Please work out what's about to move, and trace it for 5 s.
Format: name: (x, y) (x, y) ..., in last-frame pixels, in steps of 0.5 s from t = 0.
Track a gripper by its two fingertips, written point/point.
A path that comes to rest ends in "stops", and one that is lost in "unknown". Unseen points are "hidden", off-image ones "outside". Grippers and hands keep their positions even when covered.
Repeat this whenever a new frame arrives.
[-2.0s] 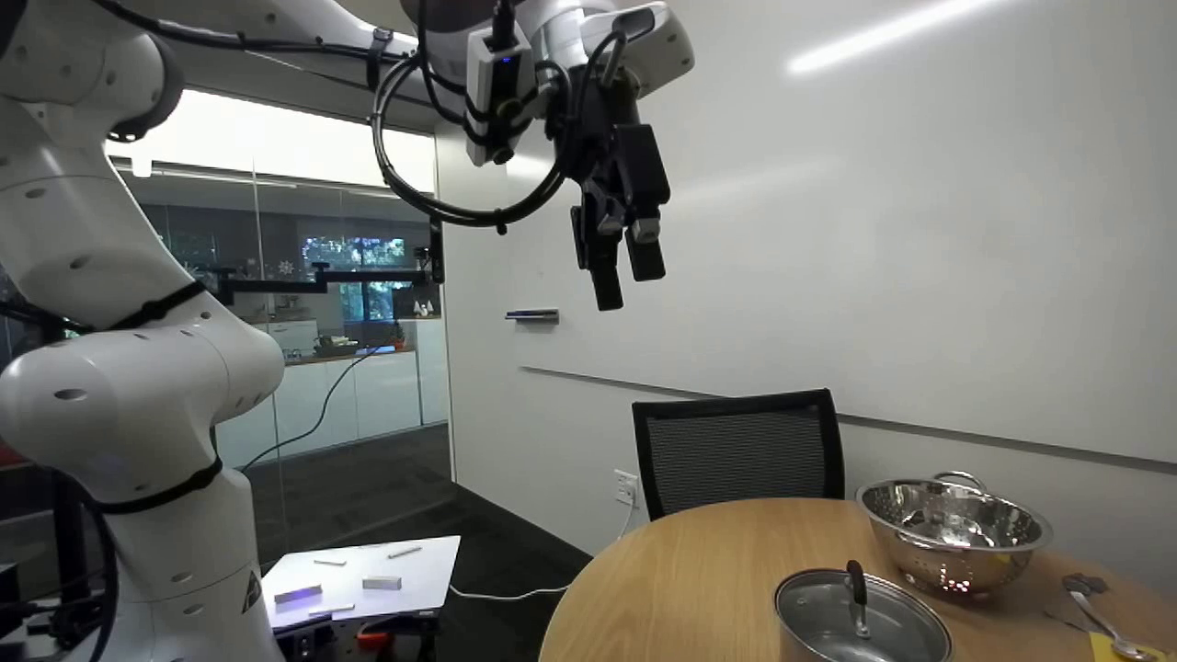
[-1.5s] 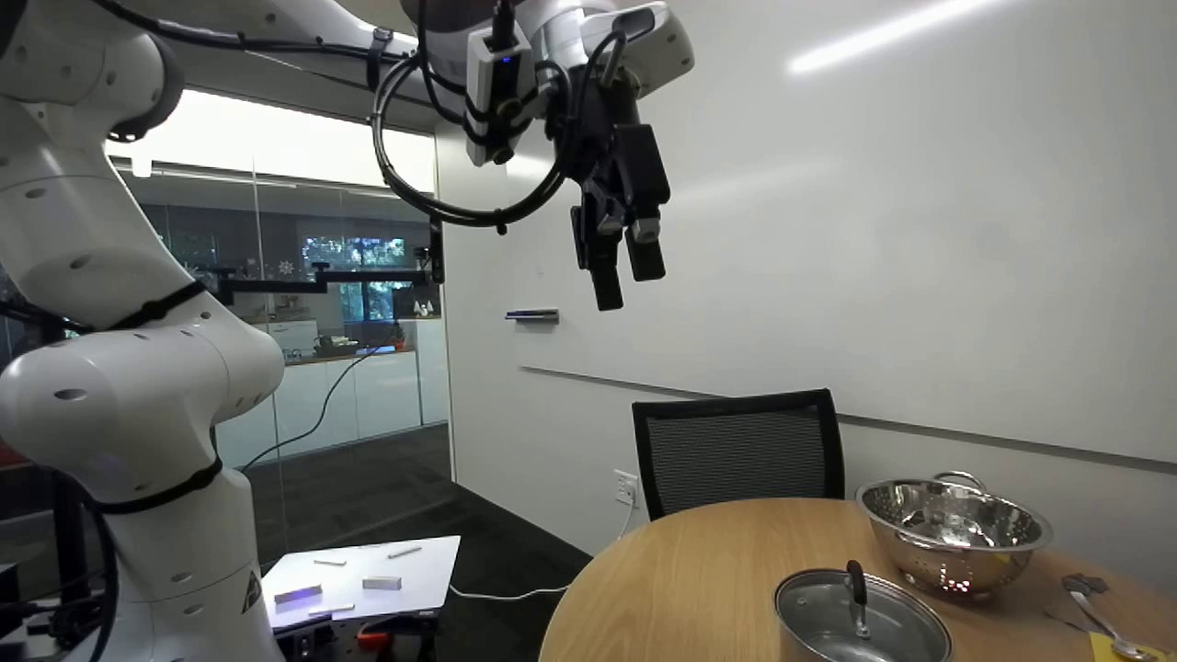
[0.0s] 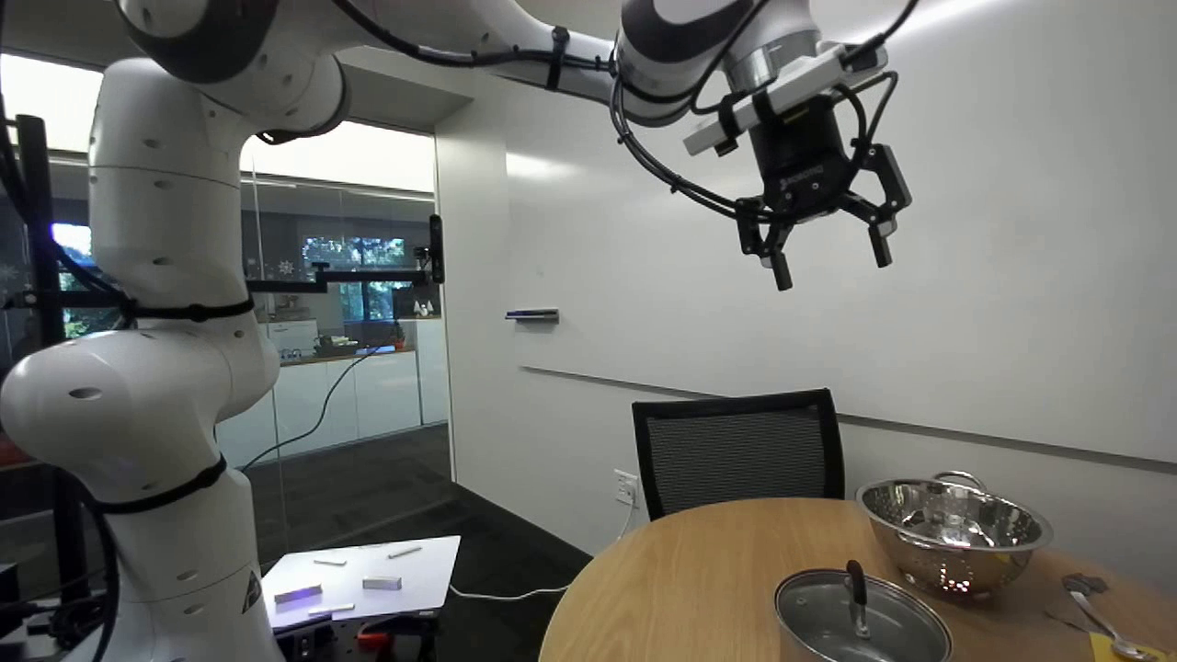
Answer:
gripper: (884, 266)/(792, 288) (882, 325)/(791, 331) (891, 338)/(800, 345) (911, 368)/(817, 372) (927, 410)/(835, 410) (915, 450)/(827, 441) (915, 479)/(828, 465) (900, 494)/(816, 476) (892, 511)/(809, 491) (895, 539)/(811, 517) (892, 558)/(809, 534)

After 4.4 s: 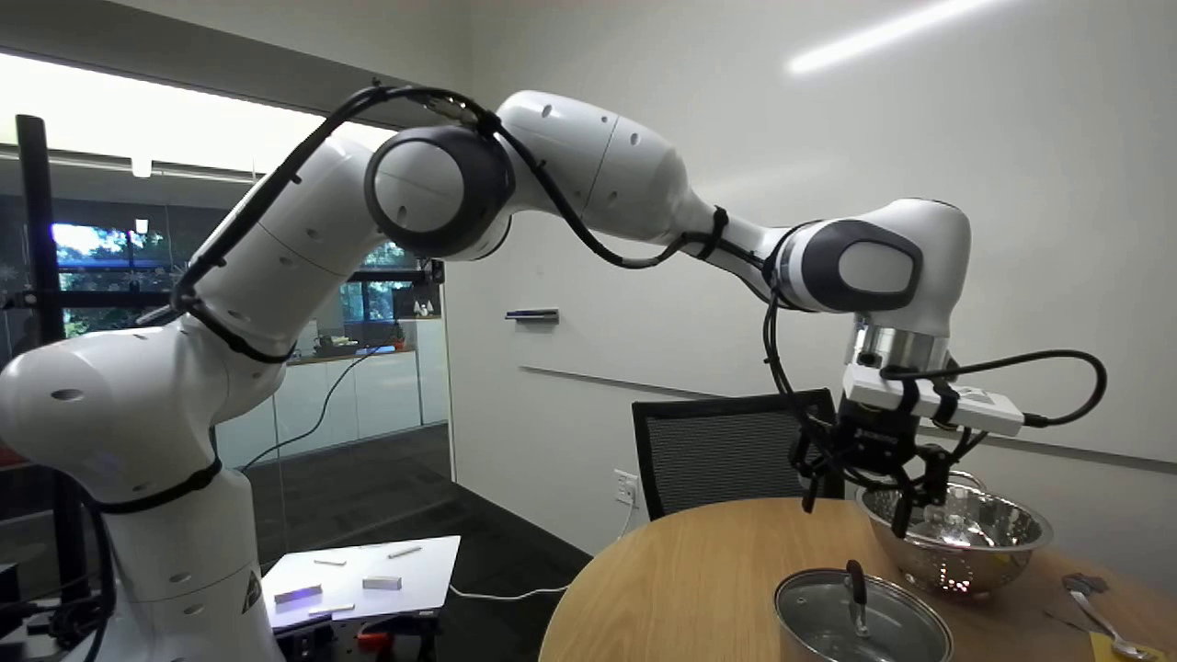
glass lid with black handle: (861, 616) (861, 616) (861, 616) (861, 616) (856, 616) (843, 615) (841, 613) (852, 601) (846, 553) (840, 504) (786, 471)
gripper: (894, 533)/(811, 511) (894, 555)/(810, 531) (884, 572)/(801, 545) (873, 583)/(793, 556) (862, 593)/(797, 570) (838, 594)/(818, 587) (838, 592)/(825, 588) (859, 580)/(846, 576) (885, 546)/(871, 543) (853, 481)/(841, 479) (783, 431)/(774, 429)

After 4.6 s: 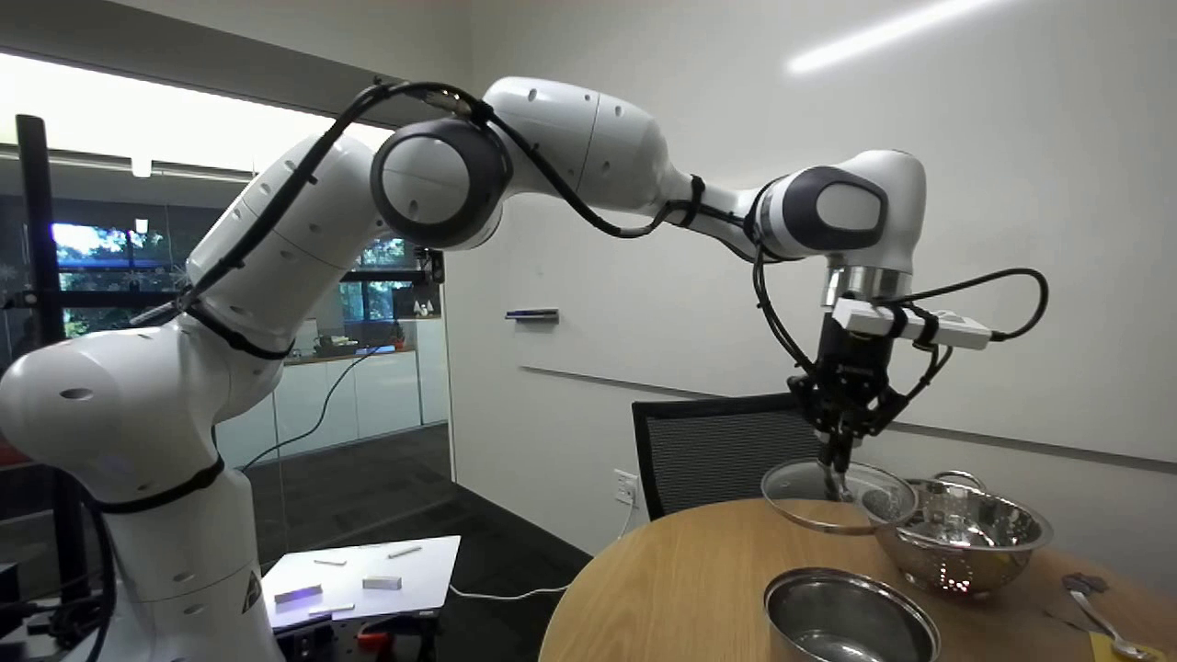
glass lid with black handle: (839, 495) (772, 466) (741, 479) (729, 513) (732, 534) (730, 565) (727, 590) (730, 595) stops
gripper: (838, 465)/(827, 464) (772, 430)/(764, 428) (743, 455)/(736, 453) (739, 489)/(732, 488) (743, 507)/(737, 506) (742, 547)/(736, 546) (738, 571)/(732, 570) (744, 571)/(731, 569) (757, 564)/(724, 559) (796, 507)/(755, 504) (856, 415)/(799, 414)

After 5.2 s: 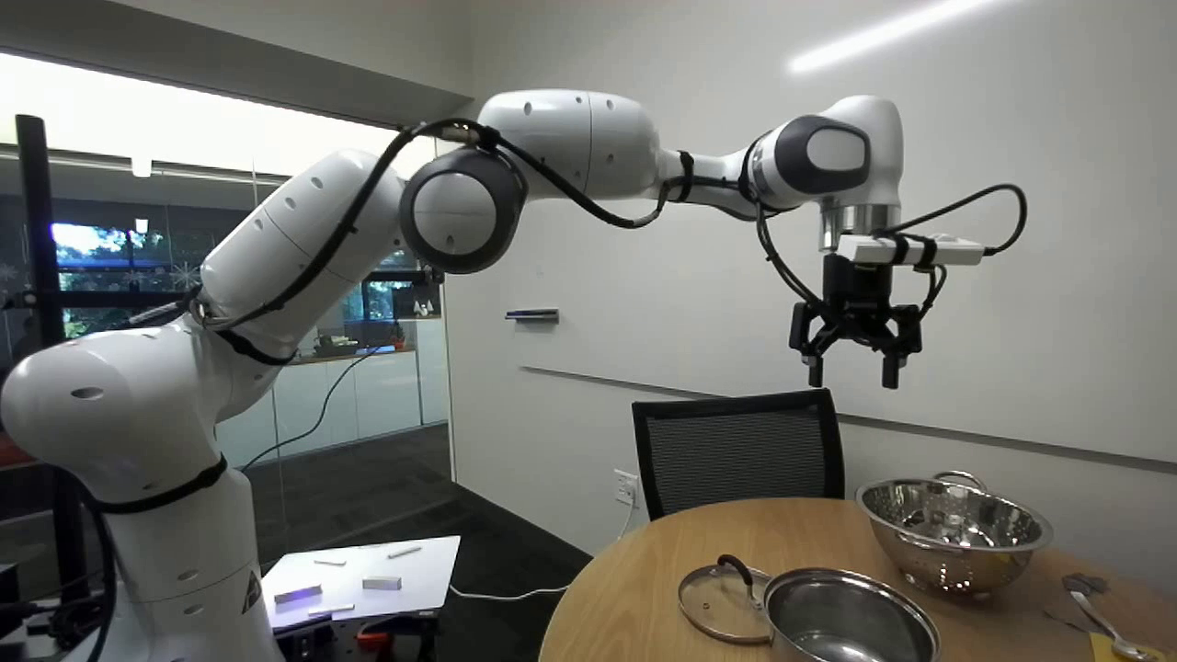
gripper: (888, 387)/(820, 386) (988, 332)/(884, 336) (1066, 288)/(935, 301) (1101, 273)/(965, 290) (1100, 278)/(965, 293) (1094, 281)/(962, 296) (974, 347)/(900, 344) (977, 359)/(933, 354) (1005, 378)/(997, 371) (997, 406)/(1042, 403) (979, 418)/(1082, 424)

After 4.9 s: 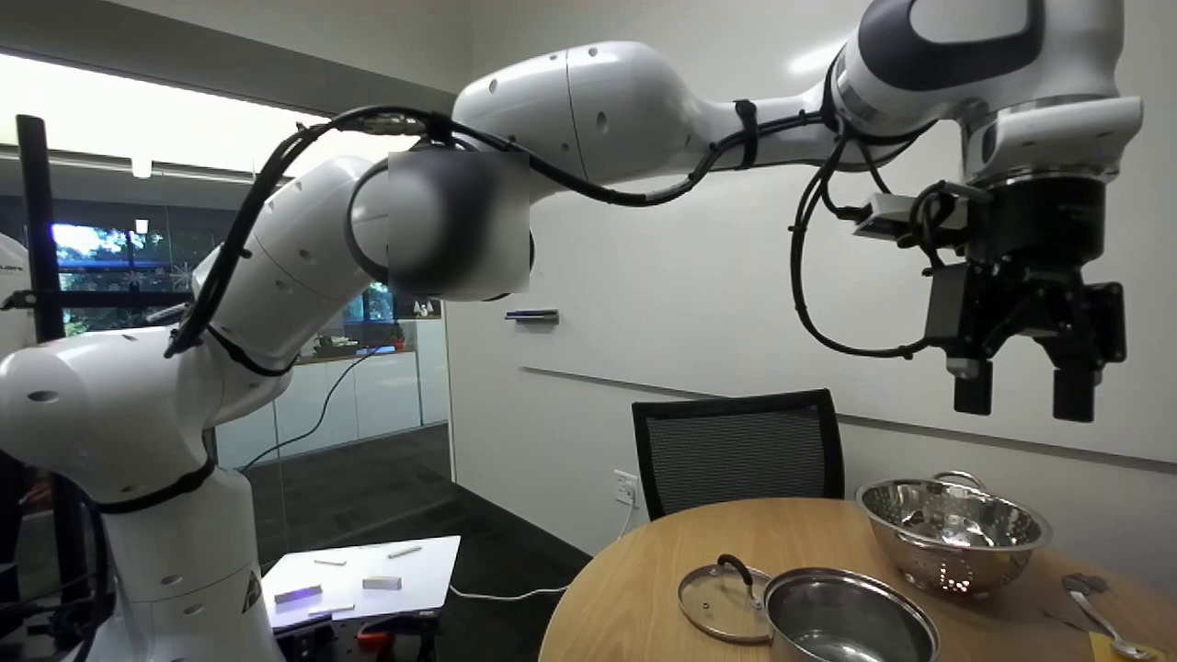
gripper: (981, 415)/(1070, 419) (967, 420)/(1104, 433) (952, 416)/(1110, 436) (982, 410)/(1137, 418) (980, 412)/(1133, 419) (999, 515)/outside (995, 595)/outside (965, 612)/outside (988, 597)/outside (960, 603)/outside (923, 642)/outside

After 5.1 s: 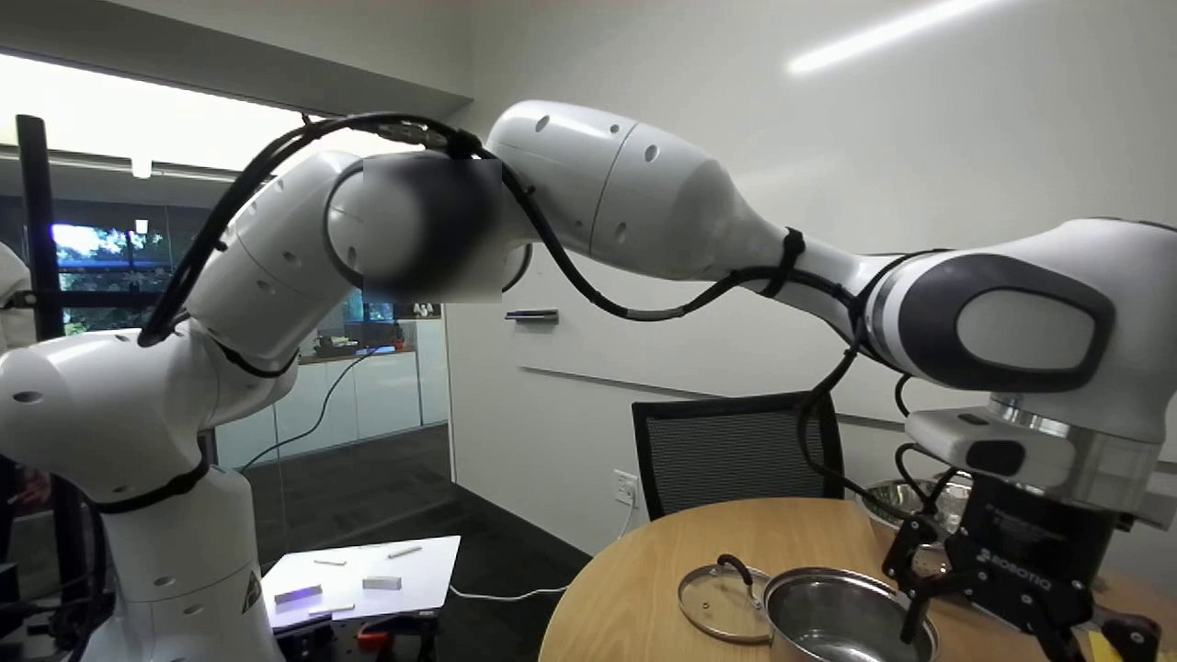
gripper: (917, 645)/outside outside outside outside outside outside outside outside outside outside outside

